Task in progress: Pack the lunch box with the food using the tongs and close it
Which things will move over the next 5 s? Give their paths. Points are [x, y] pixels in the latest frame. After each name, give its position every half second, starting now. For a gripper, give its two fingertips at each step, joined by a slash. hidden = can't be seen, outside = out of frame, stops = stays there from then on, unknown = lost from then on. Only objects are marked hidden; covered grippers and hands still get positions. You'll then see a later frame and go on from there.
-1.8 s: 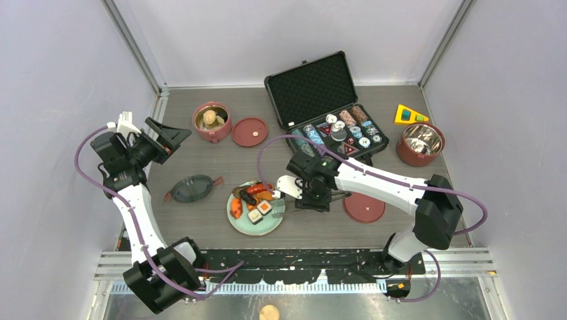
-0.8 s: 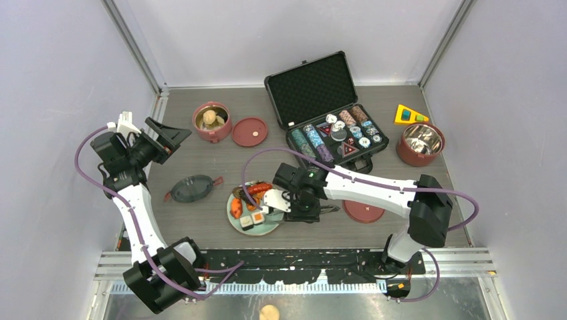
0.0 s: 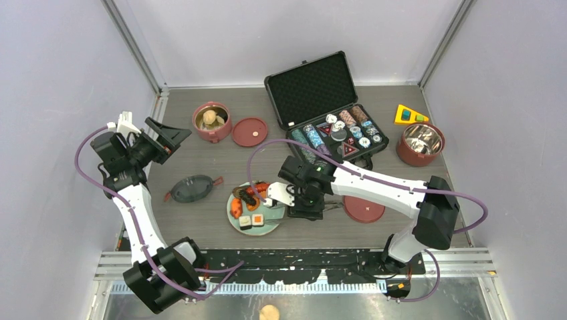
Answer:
metal tongs: [304, 210] [296, 210] [292, 211] [285, 183] [272, 145] [246, 122] [238, 127] [233, 134] [231, 135] [231, 133] [235, 131]
sushi piece with orange centre: [258, 220] [258, 220] [258, 220] [251, 183] [239, 135] [216, 107] [211, 111] [206, 121] [206, 121] [206, 126] [207, 128]
robot's right gripper: [312, 219]/[311, 207] [305, 221]/[304, 208] [301, 220]/[300, 209] [305, 215]/[305, 207] [281, 152]/[284, 145] [248, 134]/[252, 129] [239, 139]/[243, 134] [235, 146]/[239, 141] [232, 147]/[238, 141] [231, 147]/[237, 140] [236, 143]/[242, 136]

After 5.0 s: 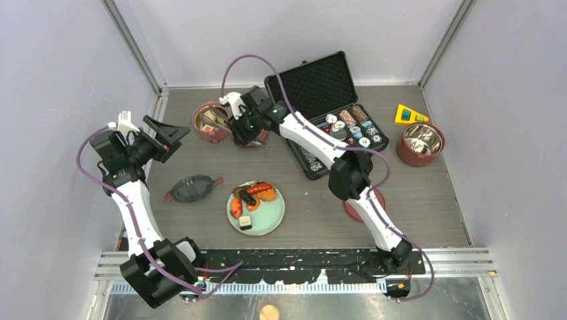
metal tongs: [234, 130] [267, 155] [287, 202] [284, 208] [281, 212] [278, 211] [278, 210] [279, 210] [279, 210] [274, 184] [259, 149]
sushi piece with pale centre: [245, 223] [245, 223] [245, 223] [245, 223] [245, 223] [245, 222] [245, 222] [246, 223] [246, 223] [237, 187] [226, 142]
robot's right gripper: [235, 144]/[241, 136] [266, 162]/[270, 153] [295, 218]/[295, 208] [292, 220]/[291, 209] [290, 221]/[288, 209] [288, 221]/[286, 208] [289, 221]/[287, 209] [290, 221]/[289, 209] [290, 218]/[288, 210] [283, 198]/[283, 190] [260, 137]/[265, 130]

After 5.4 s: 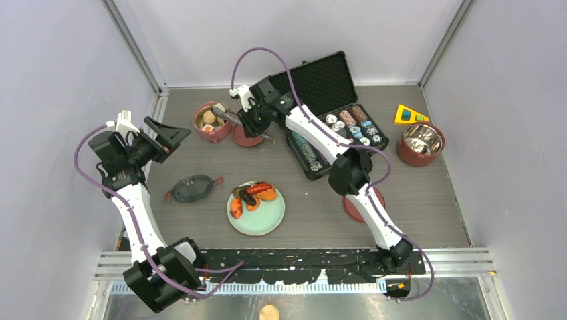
metal tongs: [245, 124] [238, 128] [237, 133] [237, 133] [242, 127] [261, 138] [274, 171] [272, 192] [273, 198] stops
sushi piece with pale centre: [218, 110] [215, 113] [212, 119] [212, 121] [215, 122] stops
robot's left gripper: [178, 143]/[188, 129] [179, 143]/[188, 130] [179, 143]/[188, 130] [179, 143]/[188, 130] [180, 144]/[189, 131] [180, 146]/[191, 135] [184, 152]/[202, 146] [185, 159]/[208, 157] stops
robot's right gripper: [246, 136]/[251, 131] [241, 141]/[246, 136] [240, 144]/[245, 139] [239, 144]/[245, 137] [242, 144]/[248, 137] [263, 141]/[269, 133] [280, 196]/[284, 186] [277, 204]/[281, 194] [278, 210]/[283, 200] [280, 213]/[284, 203] [283, 211]/[286, 204]

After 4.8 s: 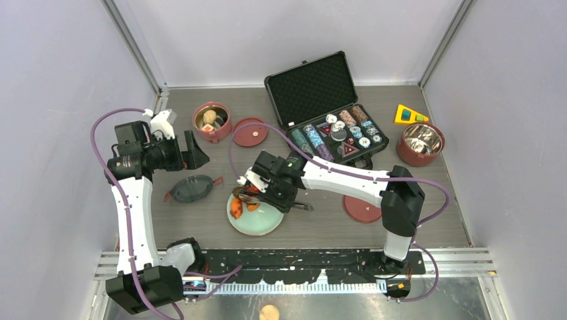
metal tongs: [275, 200] [277, 197] [324, 164] [370, 143] [407, 146] [436, 149] [438, 147] [412, 132] [349, 149] [320, 176] [308, 188]
dark sea cucumber: [247, 197] [245, 194] [296, 149] [345, 122] [385, 128] [416, 135] [418, 143] hidden hidden [419, 147] [419, 147]
robot's left gripper: [185, 159]/[209, 157] [185, 159]/[209, 157] [194, 156]/[217, 158] [190, 148]/[216, 156] [180, 141]/[208, 150] [185, 142]/[213, 152] [187, 143]/[215, 154] [187, 145]/[214, 156] [189, 148]/[216, 159] stops
robot's right gripper: [283, 211]/[285, 204] [285, 205]/[287, 199] [309, 172]/[313, 167] [384, 153]/[390, 152] [431, 159]/[438, 159] [433, 161]/[439, 161] [433, 157]/[442, 158] [405, 145]/[416, 143] [343, 162]/[350, 155] [321, 190]/[325, 180] [313, 201]/[317, 190]

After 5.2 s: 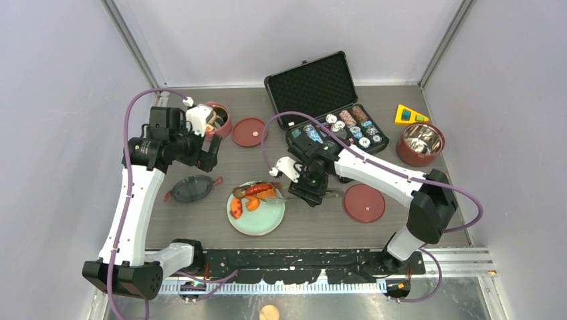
metal tongs: [303, 193] [303, 201] [300, 200] [298, 200] [306, 195] [334, 175] [361, 155] [398, 152] [440, 154] [444, 149] [406, 137]
orange fried food piece: [265, 194] [265, 196] [265, 197] [265, 198] [272, 190] [301, 161] [329, 132] [371, 129] [419, 135] [420, 149] hidden
robot's right gripper: [312, 205]/[315, 193] [314, 213]/[316, 203] [312, 211]/[315, 198] [309, 211]/[311, 200] [311, 211]/[313, 202] [317, 206]/[319, 197] [355, 167]/[361, 162] [419, 165]/[427, 164] [436, 172]/[444, 172] [440, 163]/[452, 163] [396, 150]/[405, 144]

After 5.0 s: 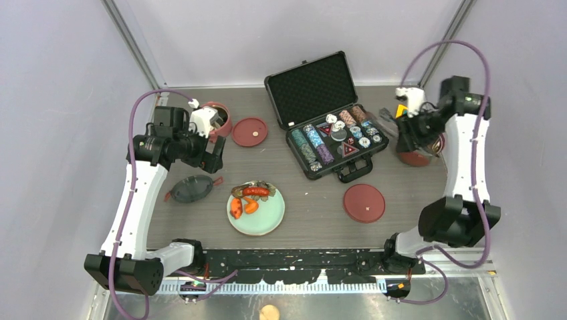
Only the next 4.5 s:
metal tongs: [408, 136] [340, 158] [311, 176] [294, 187] [292, 189] [295, 190] [310, 180] [351, 141] [435, 139] [447, 149]
red sausage: [255, 192] [255, 192] [255, 192] [255, 192] [255, 193] [259, 194] [274, 182] [312, 126] [406, 111] [421, 128]
robot's right gripper: [399, 150]/[409, 145] [343, 172]/[348, 162] [313, 188]/[315, 177] [302, 198]/[303, 187] [301, 199]/[302, 191] [308, 198]/[308, 191] [315, 193]/[317, 186] [351, 156]/[355, 152] [426, 149]/[433, 149] [440, 163]/[447, 164]

